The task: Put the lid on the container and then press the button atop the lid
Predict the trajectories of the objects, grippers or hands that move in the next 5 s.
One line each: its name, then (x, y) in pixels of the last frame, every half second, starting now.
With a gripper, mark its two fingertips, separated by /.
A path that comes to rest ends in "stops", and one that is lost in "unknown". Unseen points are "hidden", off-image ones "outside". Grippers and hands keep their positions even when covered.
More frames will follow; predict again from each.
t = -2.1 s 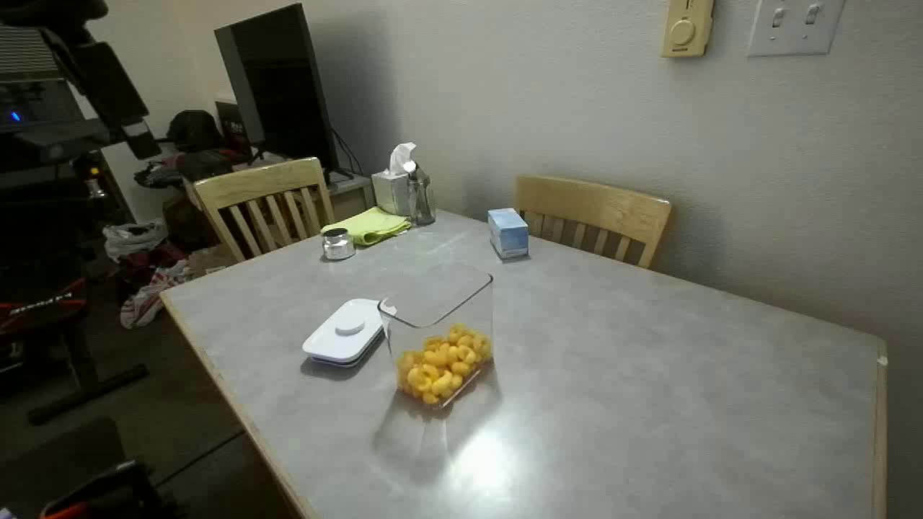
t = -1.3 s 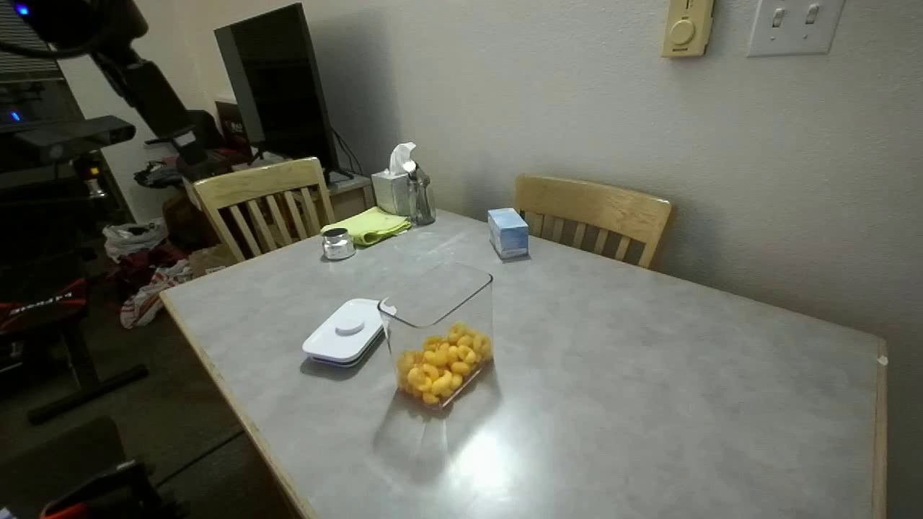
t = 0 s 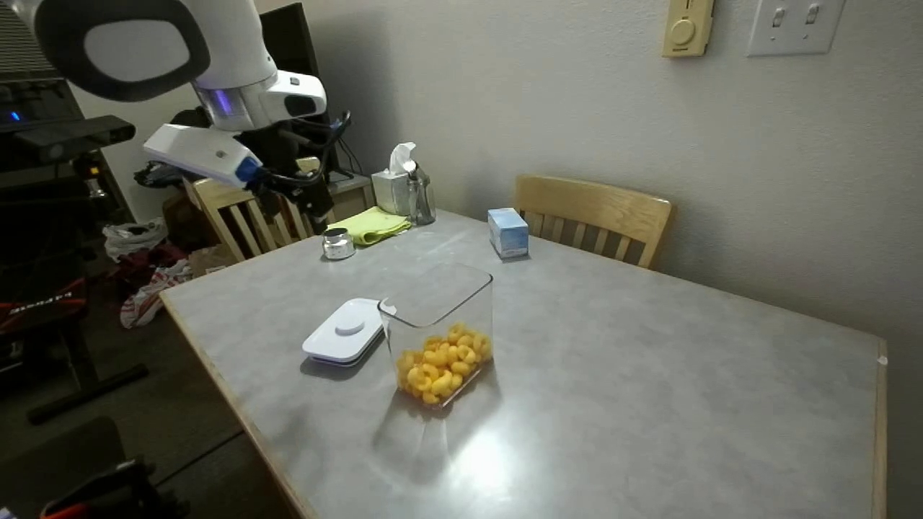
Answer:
gripper: (320, 229)/(277, 214) (328, 254)/(285, 236) (326, 253)/(283, 236) (347, 290)/(304, 275) (371, 293)/(328, 283) (399, 300)/(355, 297) (389, 315)/(347, 308) (379, 315)/(339, 305) (369, 319)/(330, 305) (362, 321)/(324, 305) (361, 327)/(324, 312)

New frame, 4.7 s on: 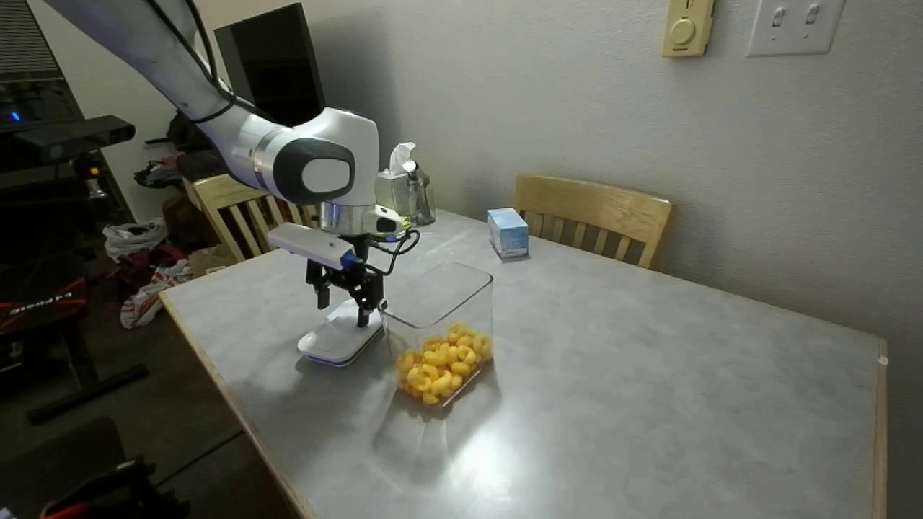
white lid with button: (345, 332) (345, 332) (345, 332) (345, 330) (345, 329) (349, 320) (353, 312) (357, 302) (365, 272) (375, 252) (386, 236)
gripper: (362, 322)/(324, 307) (361, 328)/(324, 312) (363, 325)/(327, 311) (363, 323)/(333, 312) (365, 323)/(336, 312) (366, 324)/(342, 314) (368, 320)/(347, 312) (374, 295)/(352, 288) (381, 266)/(359, 260) (391, 245)/(370, 239) (402, 228)/(385, 222)

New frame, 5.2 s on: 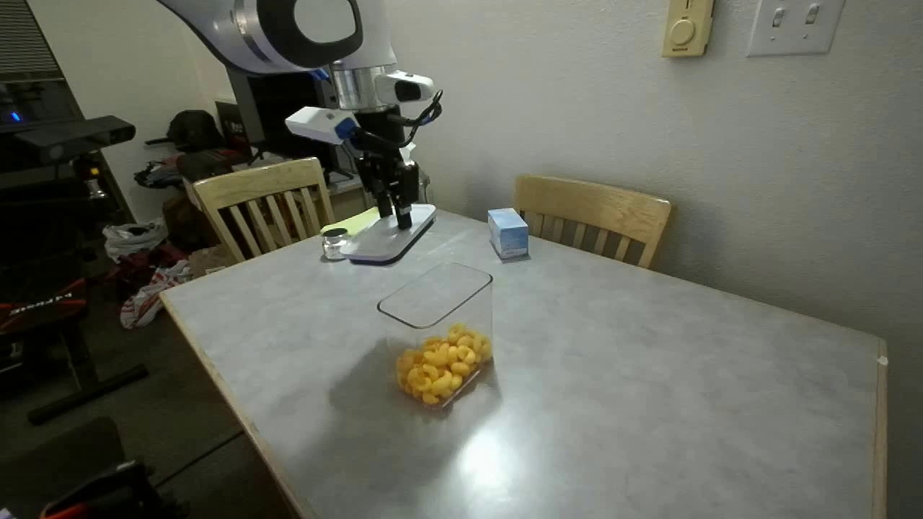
white lid with button: (391, 232) (402, 227) (413, 241) (424, 256) (434, 270) (433, 275) (432, 280) (431, 285) stops
gripper: (406, 225)/(389, 218) (416, 218)/(402, 209) (434, 226)/(422, 215) (447, 244)/(432, 232) (453, 267)/(438, 254) (460, 279)/(443, 265) (455, 278)/(439, 263) (448, 283)/(435, 265) (448, 285)/(434, 268) (450, 287)/(432, 264) (450, 283)/(430, 258)

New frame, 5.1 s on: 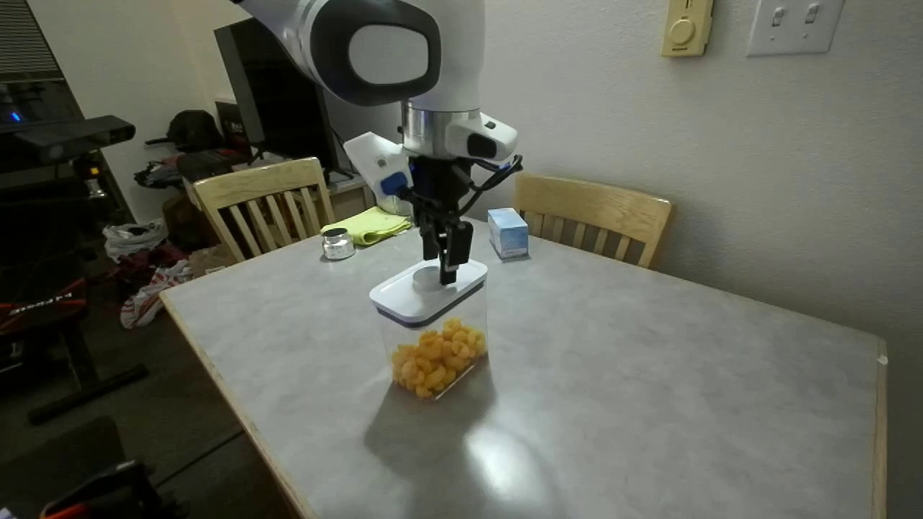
gripper: (449, 282)/(431, 260) (443, 271)/(437, 264) (441, 263)/(441, 263) (429, 265)/(428, 264) (425, 266)/(425, 266) (426, 266)/(425, 266) (427, 272)/(427, 272) (427, 277)/(427, 277) stops

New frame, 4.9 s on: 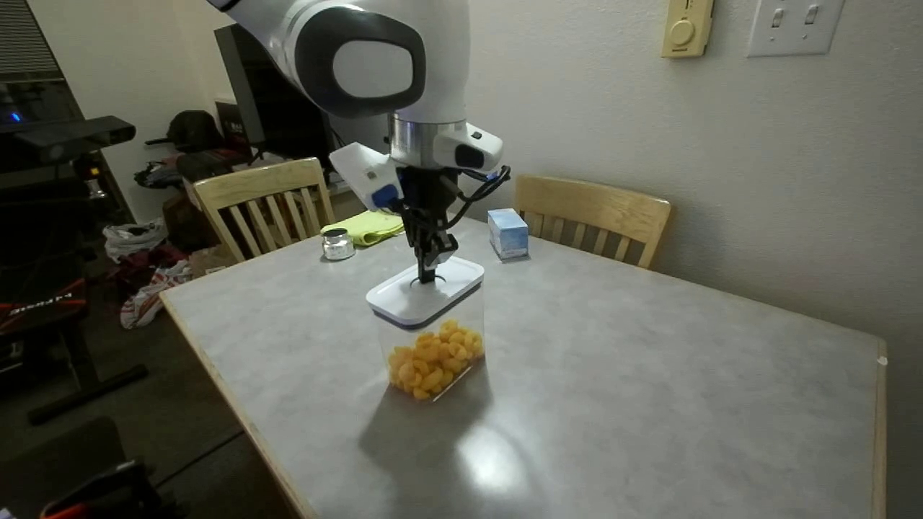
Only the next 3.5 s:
gripper: (427, 280)/(427, 280) (429, 276)/(429, 276) (433, 266)/(432, 266) (435, 246)/(434, 245) (436, 237)/(433, 235) (445, 238)/(424, 223) (450, 236)/(418, 213) (451, 237)/(419, 214)

